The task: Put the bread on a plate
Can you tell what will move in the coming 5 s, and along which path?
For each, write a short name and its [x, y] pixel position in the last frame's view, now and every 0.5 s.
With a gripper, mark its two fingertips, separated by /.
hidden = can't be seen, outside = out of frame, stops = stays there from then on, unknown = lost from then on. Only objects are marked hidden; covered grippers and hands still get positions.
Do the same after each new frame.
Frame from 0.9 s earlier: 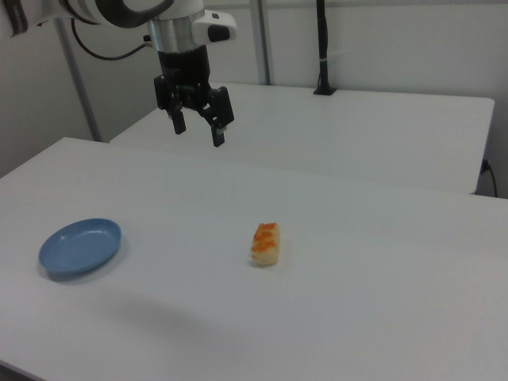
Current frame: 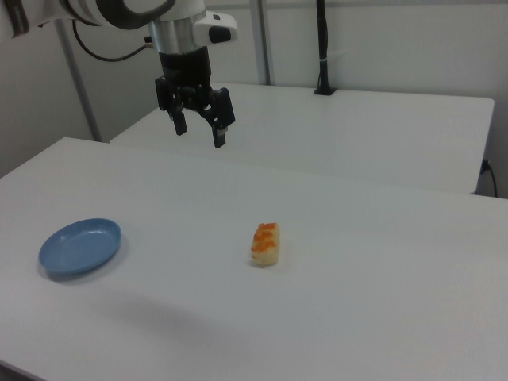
bread roll: [266, 244] [266, 244] [266, 244] [266, 244] [266, 244] [268, 244] [270, 244] [270, 240] [266, 229] [263, 219] [226, 203]
gripper: [219, 145]/[184, 134] [215, 155]/[180, 145] [256, 178]/[220, 172] [282, 211]/[244, 208] [284, 239]/[248, 236] [287, 244]/[251, 242] [285, 251]/[254, 249] [280, 252]/[261, 251] [276, 252]/[266, 252] [271, 231]/[261, 231] [230, 206]/[220, 205]

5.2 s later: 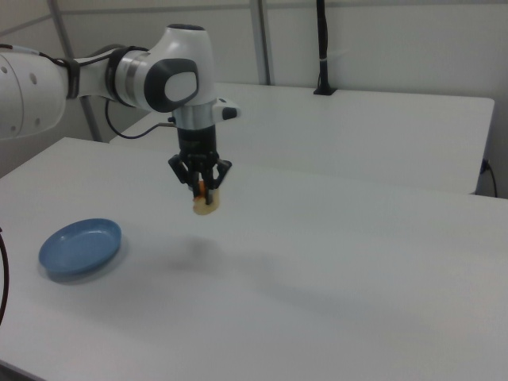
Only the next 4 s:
bread roll: [206, 196] [153, 191] [93, 192] [61, 201] [77, 222] [90, 240] stops
gripper: [209, 203]/[199, 202] [158, 196]/[148, 194] [88, 191]/[79, 189] [59, 204]/[50, 201] [87, 227]/[71, 225] [97, 233]/[69, 228] [131, 190]/[104, 184] [194, 192]/[166, 184] [209, 184]/[176, 178]

